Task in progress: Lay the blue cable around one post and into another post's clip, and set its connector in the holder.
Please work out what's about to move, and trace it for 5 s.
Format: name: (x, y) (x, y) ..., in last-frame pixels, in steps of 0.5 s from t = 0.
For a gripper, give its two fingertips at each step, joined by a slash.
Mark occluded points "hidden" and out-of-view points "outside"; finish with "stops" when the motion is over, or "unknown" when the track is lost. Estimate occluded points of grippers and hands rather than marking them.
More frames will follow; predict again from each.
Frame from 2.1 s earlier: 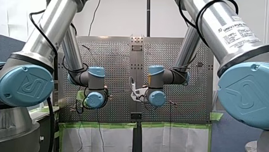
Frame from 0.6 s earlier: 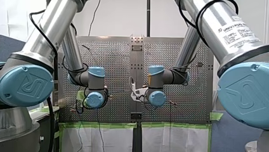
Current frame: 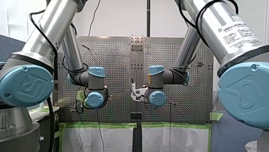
blue cable: (99, 122) (99, 122) (99, 122) (99, 122) (99, 122) (96, 124) (95, 124) (101, 120) (101, 113) (102, 107) (98, 101)
left gripper: (106, 90)/(106, 94) (106, 90)/(106, 94) (106, 90)/(106, 94) (106, 90)/(106, 94) (105, 91)/(106, 94) (103, 94)/(103, 98) (102, 95)/(102, 98) (105, 88)/(106, 91) (107, 75)/(107, 78) (106, 62)/(107, 65) (101, 50)/(102, 53)
right gripper: (150, 90)/(150, 93) (150, 90)/(150, 93) (150, 90)/(150, 93) (150, 90)/(150, 93) (149, 91)/(149, 94) (144, 94)/(144, 98) (138, 95)/(138, 99) (136, 87)/(136, 90) (138, 73)/(138, 77) (141, 58)/(141, 62) (141, 50)/(141, 53)

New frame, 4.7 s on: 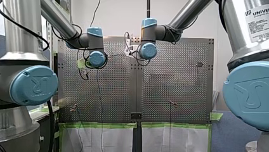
blue cable: (101, 103) (96, 99) (92, 95) (89, 93) (86, 92) (84, 92) (84, 93) (84, 94) (82, 96) (82, 96) (83, 94)
left gripper: (105, 56)/(106, 59) (98, 45)/(99, 48) (92, 39)/(93, 42) (87, 35)/(87, 38) (81, 34)/(81, 37) (78, 35)/(78, 38) (77, 37)/(77, 40) (75, 40)/(76, 43) (75, 46)/(75, 49) (77, 51)/(77, 54) (77, 52)/(77, 55)
right gripper: (142, 51)/(142, 55) (141, 49)/(141, 52) (138, 46)/(138, 49) (134, 44)/(134, 47) (130, 43)/(130, 47) (128, 43)/(128, 46) (126, 42)/(126, 45) (124, 41)/(124, 45) (123, 44)/(123, 47) (124, 48)/(124, 51) (126, 54)/(126, 57)

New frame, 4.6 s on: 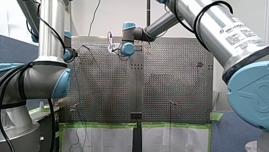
blue cable: (82, 96) (84, 94) (85, 92) (87, 89) (91, 89) (96, 88) (102, 89) (106, 91) (111, 93) (113, 93) (115, 92)
right gripper: (124, 49)/(124, 52) (127, 55)/(127, 58) (129, 61)/(129, 64) (132, 67)/(131, 70) (139, 76)/(137, 79) (148, 87)/(146, 89) (154, 105)/(152, 106) (165, 113)/(163, 115) (176, 119)/(174, 121) (185, 115)/(183, 117) (193, 111)/(192, 113)

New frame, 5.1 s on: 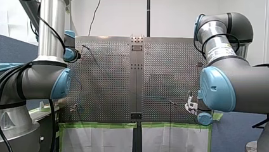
left gripper: (80, 55)/(80, 58) (81, 55)/(81, 58) (81, 55)/(81, 58) (81, 55)/(81, 58) (82, 56)/(81, 58) (82, 55)/(81, 57) (79, 52)/(78, 54) (76, 49)/(74, 50) (76, 47)/(75, 49) (78, 46)/(76, 47) (79, 45)/(77, 46)
right gripper: (195, 110)/(194, 113) (194, 111)/(193, 113) (193, 111)/(192, 114) (191, 111)/(191, 114) (191, 111)/(191, 114) (191, 111)/(190, 114) (190, 111)/(190, 114) stops

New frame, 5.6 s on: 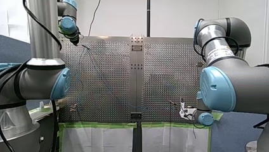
left gripper: (78, 45)/(77, 46) (78, 45)/(77, 46) (78, 45)/(77, 46) (81, 45)/(79, 47) (91, 50)/(90, 51) (99, 63)/(97, 65) (103, 79)/(102, 81) (111, 87)/(109, 90) (123, 87)/(123, 95) (137, 85)/(137, 94) (150, 81)/(151, 91)

